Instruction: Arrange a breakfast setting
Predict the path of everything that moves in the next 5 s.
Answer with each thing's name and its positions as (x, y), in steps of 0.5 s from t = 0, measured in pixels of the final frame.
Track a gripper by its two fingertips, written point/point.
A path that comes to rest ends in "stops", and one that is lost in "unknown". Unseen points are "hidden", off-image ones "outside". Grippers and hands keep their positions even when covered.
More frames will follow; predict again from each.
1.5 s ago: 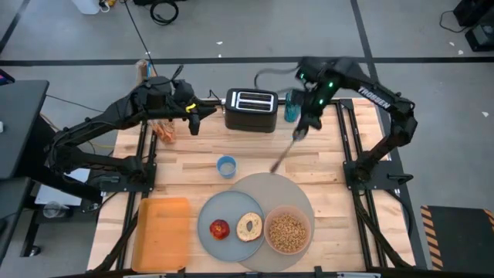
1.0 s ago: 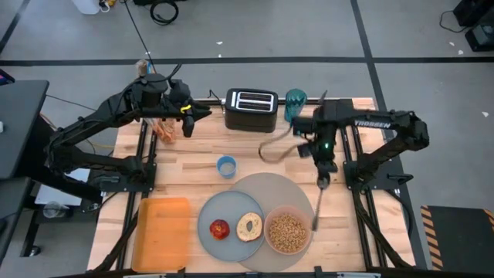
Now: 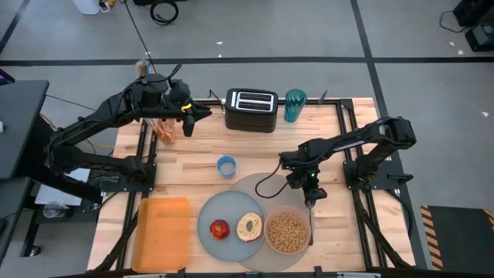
robot's left gripper: (210, 109)/(212, 113) (210, 109)/(212, 113) (210, 109)/(212, 113) (208, 111)/(209, 115) (195, 115)/(195, 118) (181, 117)/(181, 118) (180, 123)/(180, 124) (184, 129)/(184, 129) (187, 135)/(187, 135) (191, 144)/(191, 145) (193, 155)/(193, 156)
robot's right gripper: (307, 201)/(306, 200) (302, 204)/(301, 203) (303, 199)/(301, 195) (293, 169)/(293, 166) (299, 133)/(299, 133) (310, 126)/(310, 126) (324, 120)/(324, 120) (322, 123)/(322, 123) (313, 130)/(313, 130) (309, 139)/(309, 138) (309, 138)/(309, 138)

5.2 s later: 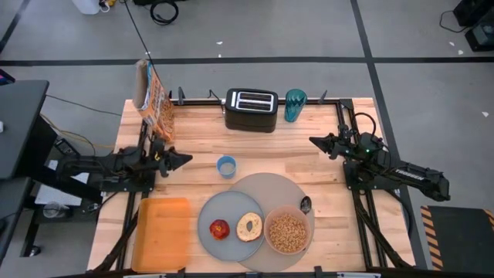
robot's left gripper: (193, 157)/(192, 158) (192, 153)/(192, 154) (190, 144)/(191, 145) stops

